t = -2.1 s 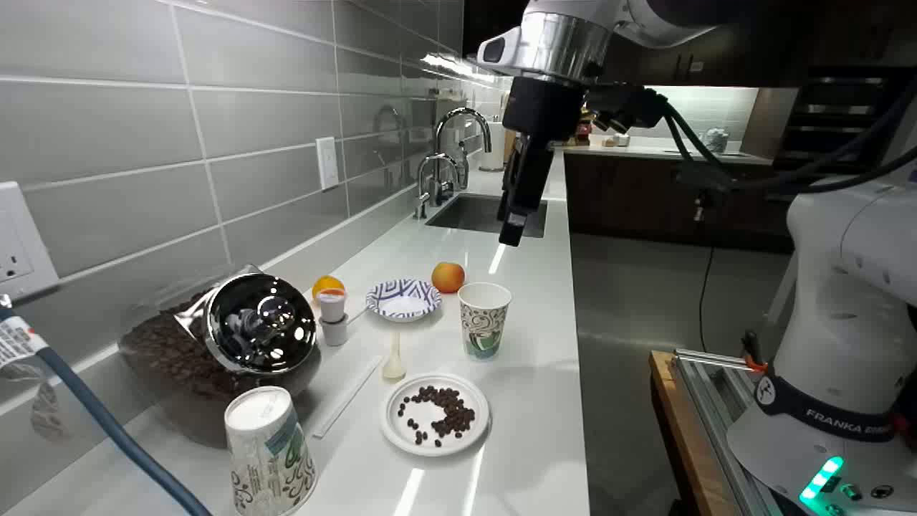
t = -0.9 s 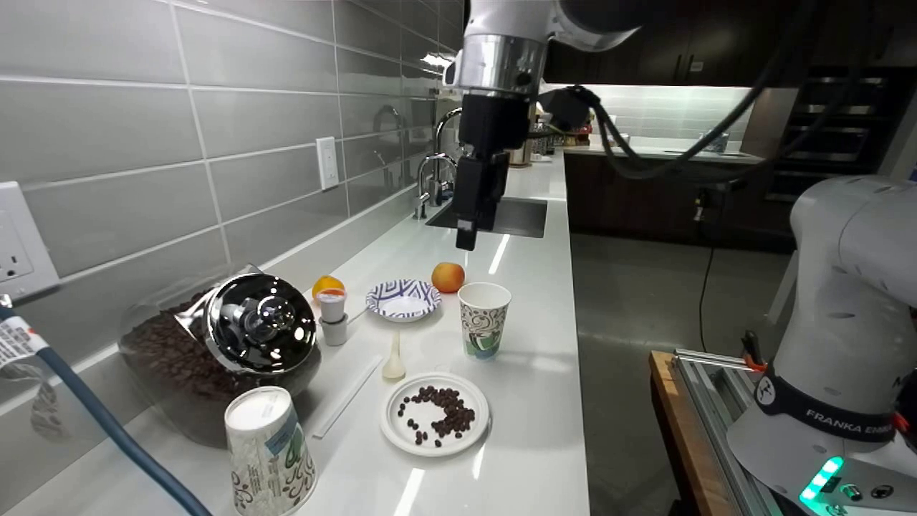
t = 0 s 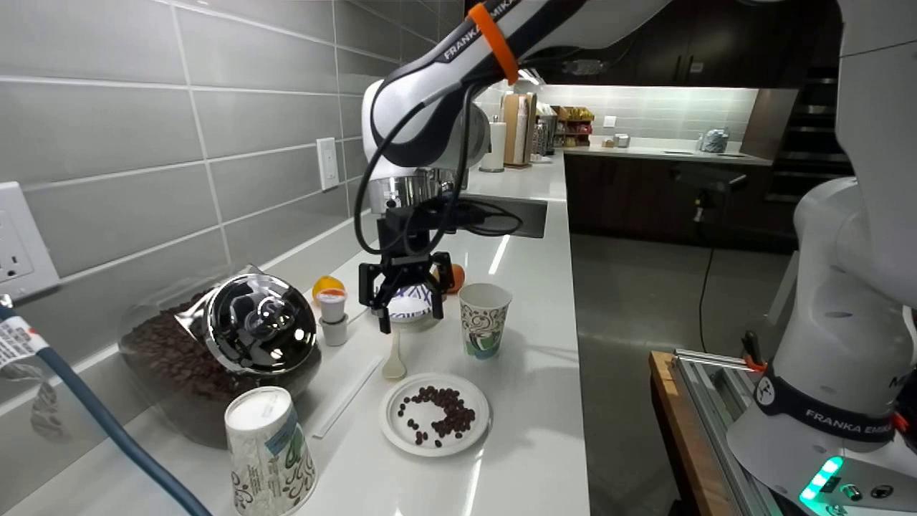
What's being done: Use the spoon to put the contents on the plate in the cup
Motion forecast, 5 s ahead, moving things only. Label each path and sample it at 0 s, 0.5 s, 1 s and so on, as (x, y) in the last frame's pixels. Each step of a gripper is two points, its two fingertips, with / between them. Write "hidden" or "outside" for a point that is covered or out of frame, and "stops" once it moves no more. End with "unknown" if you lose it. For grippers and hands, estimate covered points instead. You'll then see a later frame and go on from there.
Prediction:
gripper: (438, 317)/(390, 331) (434, 321)/(386, 334) (440, 325)/(393, 335) (432, 333)/(384, 341) (422, 347)/(384, 353) (415, 351)/(391, 355) (395, 327)/(394, 327) (392, 302)/(391, 302) (406, 325)/(381, 327) (424, 347)/(378, 353) (411, 350)/(384, 354)

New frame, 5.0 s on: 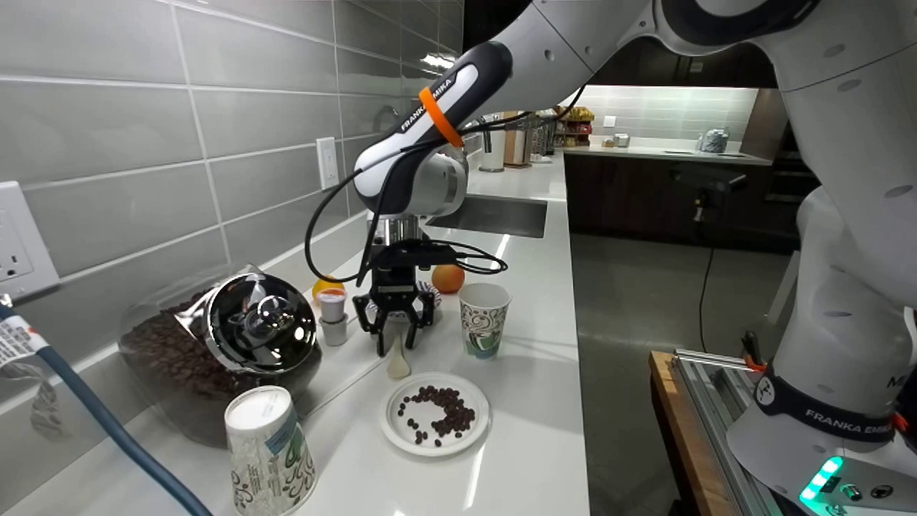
cream plastic spoon: (398, 358) (396, 356) (397, 337) (402, 349) (405, 360) (394, 367) (404, 385) (413, 385) (417, 377) (417, 389) (425, 399)
gripper: (411, 350)/(384, 354) (397, 349)/(390, 350) (397, 331)/(390, 332) (396, 320)/(388, 321) (406, 338)/(397, 340) (389, 346)/(381, 347) (407, 360)/(399, 360) (410, 359)/(402, 359) (411, 350)/(404, 352) (407, 360)/(399, 362) (414, 370)/(407, 372)

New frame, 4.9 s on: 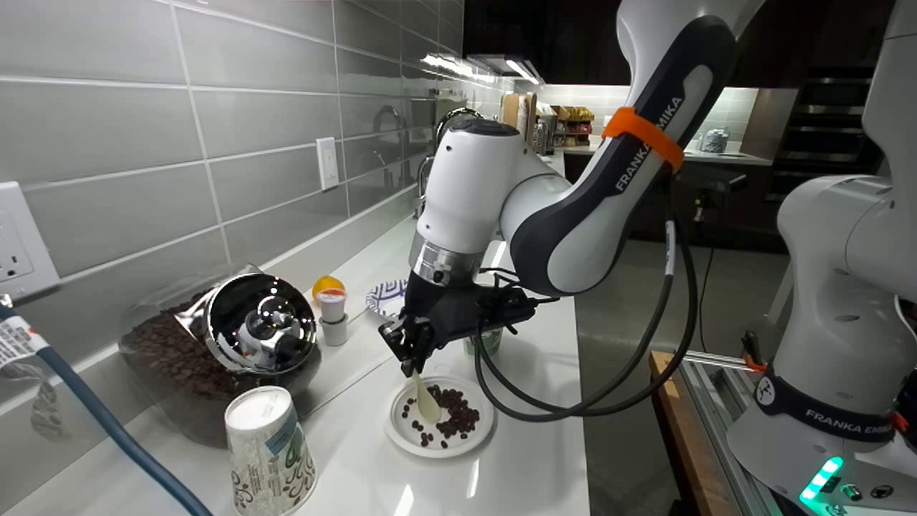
cream plastic spoon: (424, 398) (427, 399) (430, 400) (431, 403) (432, 405) (434, 408) (437, 410) (444, 408) (452, 404) stops
white plate with coffee beans: (440, 416) (441, 416) (443, 417) (443, 419) (444, 421) (445, 423) (448, 424) (453, 424) stops
gripper: (413, 370)/(406, 372) (417, 371)/(410, 373) (417, 371)/(410, 374) (415, 376)/(409, 379) (416, 375)/(410, 378) (416, 376)/(410, 379) (417, 380)/(410, 383) (425, 381)/(419, 384) (431, 379)/(426, 382) stops

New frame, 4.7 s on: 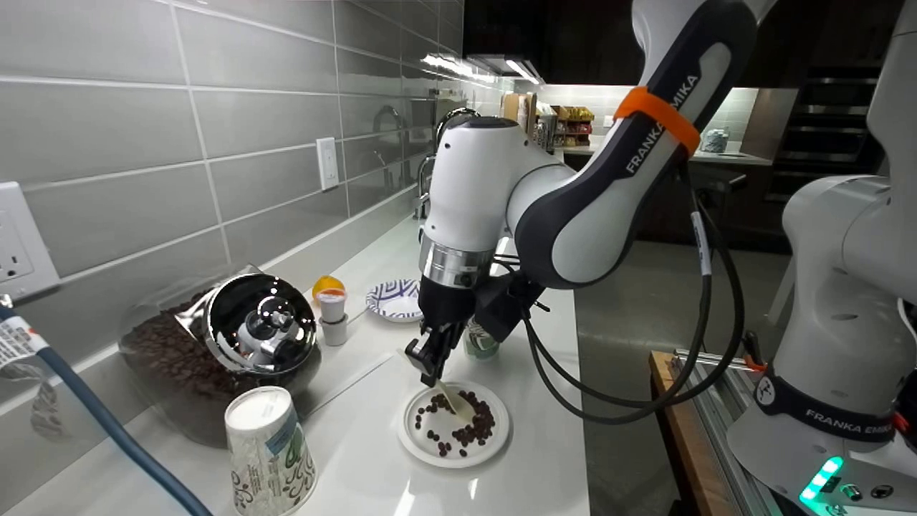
cream plastic spoon: (456, 401) (457, 408) (472, 421) (484, 423) (495, 423) (506, 423) (506, 370) (510, 314) (508, 282) (500, 262) (476, 277)
white plate with coffee beans: (453, 424) (457, 430) (473, 438) (481, 440) (488, 442) stops
gripper: (432, 377)/(427, 382) (433, 387)/(429, 393) (446, 401)/(442, 408) (473, 411)/(470, 417) (488, 407)/(484, 413) (491, 402)/(486, 407) (490, 358)/(485, 362) (494, 300)/(487, 303) (502, 260)/(495, 262) (497, 249)/(490, 249) (476, 256)/(469, 257)

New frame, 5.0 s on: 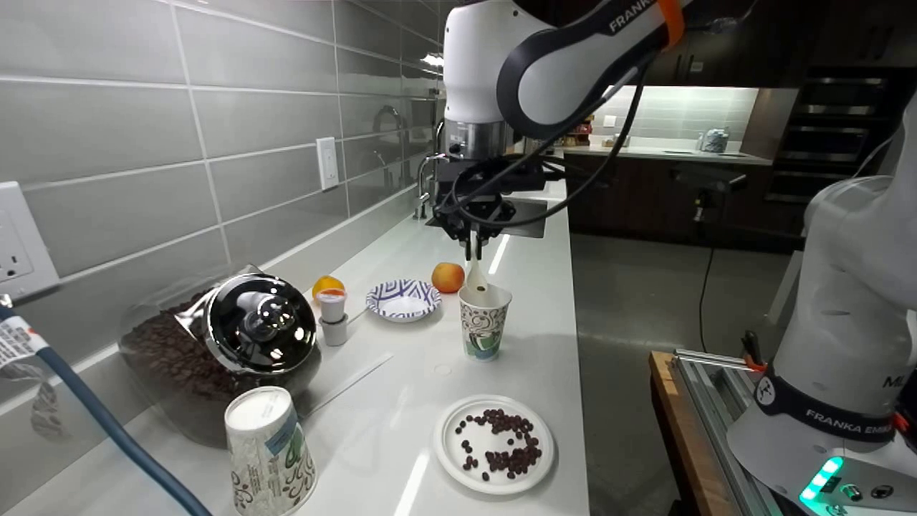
cream plastic spoon: (476, 277) (479, 277) (479, 274) (472, 273) (470, 274) (459, 257) (423, 249) (395, 267) (394, 289) (412, 326) (407, 363)
gripper: (476, 256)/(469, 257) (479, 261)/(472, 262) (479, 245)/(472, 245) (473, 246)/(466, 245) (476, 245)/(468, 245) (464, 236)/(457, 235) (431, 217)/(424, 215) (390, 260)/(382, 258) (400, 269)/(392, 267) (414, 307)/(406, 307) (409, 344)/(401, 345)

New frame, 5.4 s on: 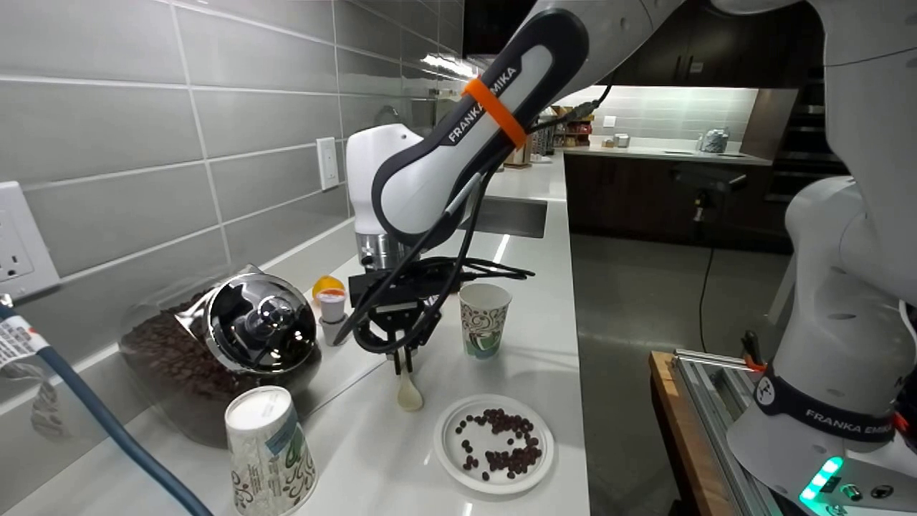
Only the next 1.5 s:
gripper: (408, 368)/(401, 369) (409, 335)/(377, 342) (421, 270)/(371, 283) (440, 248)/(404, 258)

